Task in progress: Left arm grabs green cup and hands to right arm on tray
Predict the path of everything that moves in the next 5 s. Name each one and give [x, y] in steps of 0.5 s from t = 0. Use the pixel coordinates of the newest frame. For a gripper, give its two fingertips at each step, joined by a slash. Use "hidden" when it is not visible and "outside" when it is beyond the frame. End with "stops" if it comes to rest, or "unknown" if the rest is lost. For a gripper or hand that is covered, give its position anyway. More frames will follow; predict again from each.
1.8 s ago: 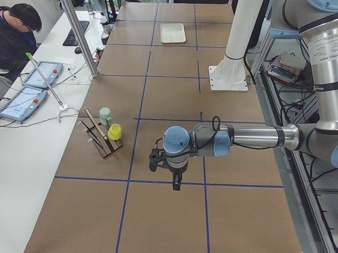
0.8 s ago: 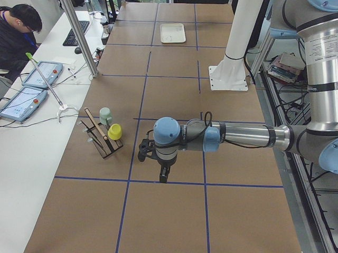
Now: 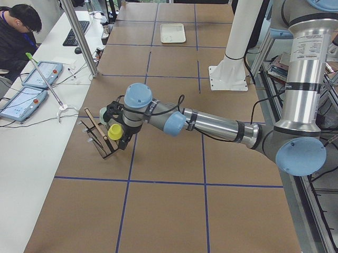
pale green cup: [106, 116] [106, 116] [106, 116] [106, 116] [106, 116] [108, 110] [112, 103] [116, 97] [125, 98] [136, 98] [154, 84]
robot's left gripper: [124, 147]/[133, 131] [105, 115]/[115, 102] [104, 110]/[112, 99] [102, 113]/[110, 103] [102, 117]/[110, 108] [104, 119]/[110, 110] [101, 113]/[107, 106] [115, 99]/[120, 91] [128, 102]/[131, 94] [138, 102]/[139, 92] [157, 91]/[156, 81]
robot's right gripper: [178, 5]/[177, 1] [178, 5]/[177, 1] [178, 5]/[177, 1] [178, 5]/[177, 1] [178, 5]/[177, 1] [178, 5]/[177, 1] [178, 5]/[177, 1] [178, 5]/[177, 1] [176, 7]/[175, 4] [171, 16]/[171, 15] [170, 23]/[170, 24]

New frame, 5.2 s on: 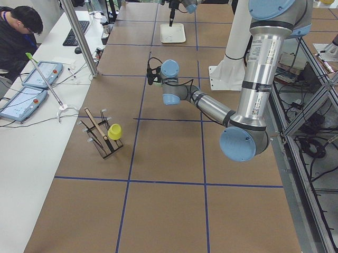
pale green cup: [161, 79] [171, 64] [182, 50] [186, 47] [189, 43] [191, 41] stops
robot's left gripper: [163, 86]/[162, 76] [176, 70]/[175, 60] [186, 58]/[185, 48] [192, 51]/[191, 42] [194, 49]/[193, 41] [194, 49]/[193, 40] [194, 49]/[193, 40] stops
robot's right gripper: [171, 26]/[171, 28] [176, 29]/[175, 34] [181, 27]/[180, 36] [186, 27]/[185, 38] [191, 26]/[189, 38] [193, 27]/[192, 39] [194, 27]/[192, 39] [193, 28]/[191, 40] [191, 31]/[190, 43] stops

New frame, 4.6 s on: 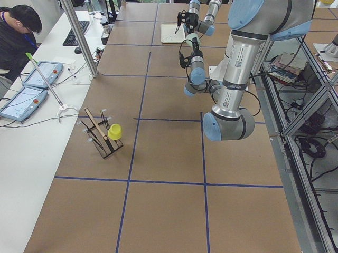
pale green cup: [193, 41] [192, 41] [192, 41] [191, 42] [190, 43] [187, 43] [179, 42] [171, 42] [169, 29] [169, 19] [170, 9]
robot's left gripper: [197, 47]/[195, 39] [197, 47]/[195, 39] [197, 47]/[195, 39] [194, 49]/[192, 37] [179, 54]/[177, 42] [170, 62]/[168, 50] [159, 74]/[156, 61] [145, 91]/[143, 78] [145, 111]/[146, 98] [150, 139]/[156, 127] [162, 173]/[167, 156]
robot's right gripper: [191, 33]/[190, 41] [191, 34]/[190, 41] [190, 37]/[190, 39] [190, 38]/[190, 39] [190, 38]/[190, 39] [189, 38]/[189, 39] [179, 40]/[179, 40] [171, 41]/[171, 41] [169, 32]/[169, 32] [170, 19]/[169, 18] [172, 9]/[172, 9]

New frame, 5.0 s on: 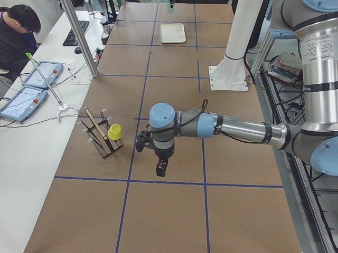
pale green cup: [171, 8] [171, 13] [172, 18] [173, 22] [174, 26] [175, 29] stops
robot's left gripper: [164, 176]/[169, 159] [174, 184]/[177, 164] [174, 182]/[177, 163] [174, 183]/[177, 163] [174, 183]/[177, 163] [174, 183]/[177, 163] [174, 183]/[177, 163] [175, 184]/[177, 164] [174, 187]/[177, 167] stops
robot's right gripper: [173, 9]/[172, 9] [172, 12]/[172, 12] [174, 23]/[174, 23] [177, 29]/[177, 29] [177, 31]/[176, 30] [177, 29]/[176, 25] [176, 14]/[174, 9] [183, 3]/outside stops

